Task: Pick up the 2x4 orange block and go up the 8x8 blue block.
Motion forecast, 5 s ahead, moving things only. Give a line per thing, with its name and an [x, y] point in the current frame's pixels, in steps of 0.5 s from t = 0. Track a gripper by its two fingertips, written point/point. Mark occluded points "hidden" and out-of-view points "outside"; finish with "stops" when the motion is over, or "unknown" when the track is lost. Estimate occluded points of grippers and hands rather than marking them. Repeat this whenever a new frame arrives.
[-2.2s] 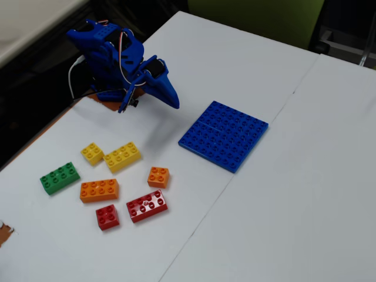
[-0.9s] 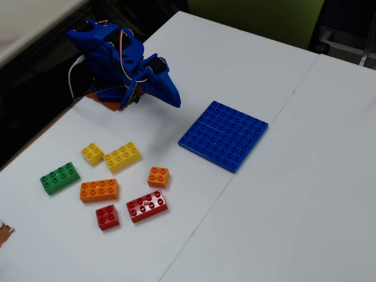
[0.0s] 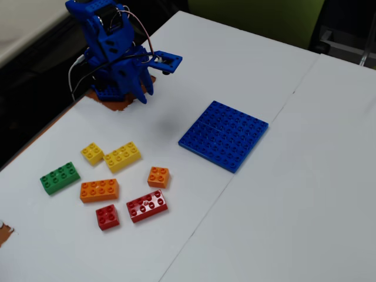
orange 2x4 block: [99, 191] [99, 191] [99, 191] [99, 191] [99, 191] [99, 187] [113, 156] [157, 89] [206, 86] [224, 116] [222, 111]
gripper: [145, 104]/[150, 96] [114, 139]/[117, 125] [95, 164]/[102, 145] [88, 195]/[98, 175] [95, 201]/[104, 179] [101, 202]/[105, 189] [102, 165]/[110, 153] [153, 99]/[165, 91] [204, 97]/[214, 88] [222, 126]/[231, 117] [220, 111]/[230, 103]

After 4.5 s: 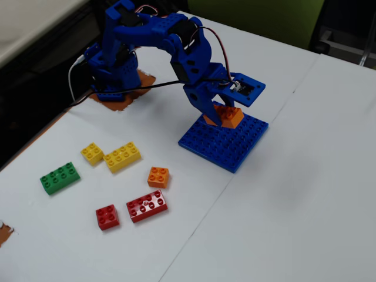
orange 2x4 block: [224, 116] [222, 111] [220, 107] [218, 102] [216, 102] [219, 103] stops
gripper: [222, 126]/[231, 117] [220, 111]/[230, 103] [219, 111]/[229, 102] [216, 112]/[225, 103] [214, 111]/[224, 102] [217, 113]/[227, 104] stops

